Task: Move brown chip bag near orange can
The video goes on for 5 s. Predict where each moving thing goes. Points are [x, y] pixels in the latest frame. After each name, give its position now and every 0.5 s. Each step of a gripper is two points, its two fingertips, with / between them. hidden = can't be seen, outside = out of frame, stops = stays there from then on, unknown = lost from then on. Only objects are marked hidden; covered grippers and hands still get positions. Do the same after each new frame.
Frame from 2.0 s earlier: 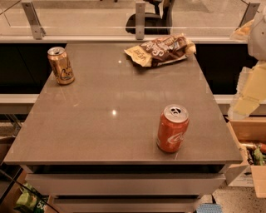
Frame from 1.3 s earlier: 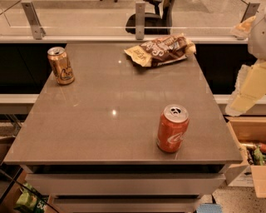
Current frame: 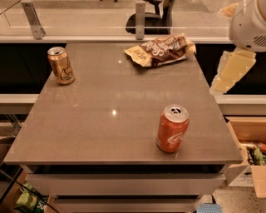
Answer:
robot gripper: [215, 92]/[219, 13] [216, 84]/[218, 9] [216, 78]/[217, 7] [212, 72]/[211, 3] [208, 64]/[202, 0] [203, 61]/[196, 1] [194, 61]/[188, 9] [190, 63]/[184, 13] [186, 65]/[180, 17] [182, 67]/[174, 21] [177, 69]/[169, 25]

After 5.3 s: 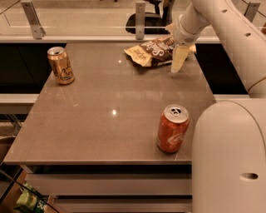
brown chip bag: [160, 51] [160, 51] [160, 51] [160, 51] [160, 51] [160, 51] [160, 51] [160, 50] [160, 48] [159, 48] [157, 46]
robot gripper: [175, 71]/[166, 28] [171, 71]/[161, 29] [168, 72]/[157, 30] [166, 73]/[154, 31] [166, 73]/[153, 35] [161, 66]/[153, 43] [158, 62]/[152, 46] [156, 57]/[152, 47] [156, 55]/[152, 45] [156, 52]/[152, 42] [154, 48]/[150, 38]

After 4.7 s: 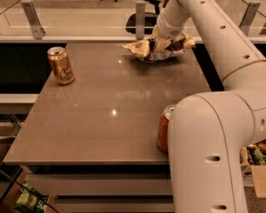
brown chip bag: [159, 47] [156, 46] [153, 43] [147, 41] [140, 41] [134, 45] [129, 52] [125, 58] [119, 63] [115, 65] [113, 67]
robot gripper: [155, 51]/[152, 41] [153, 47]/[149, 37] [149, 45]/[145, 34] [143, 43]/[139, 32] [134, 43]/[130, 32] [128, 48]/[125, 37] [122, 55]/[119, 44] [119, 60]/[116, 49] [115, 63]/[111, 52] [111, 66]/[108, 55] [111, 69]/[107, 58]

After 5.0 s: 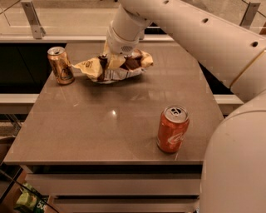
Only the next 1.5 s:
robot gripper: [111, 69]/[107, 58] [110, 70]/[106, 58] [113, 79]/[103, 50] [117, 89]/[100, 42]

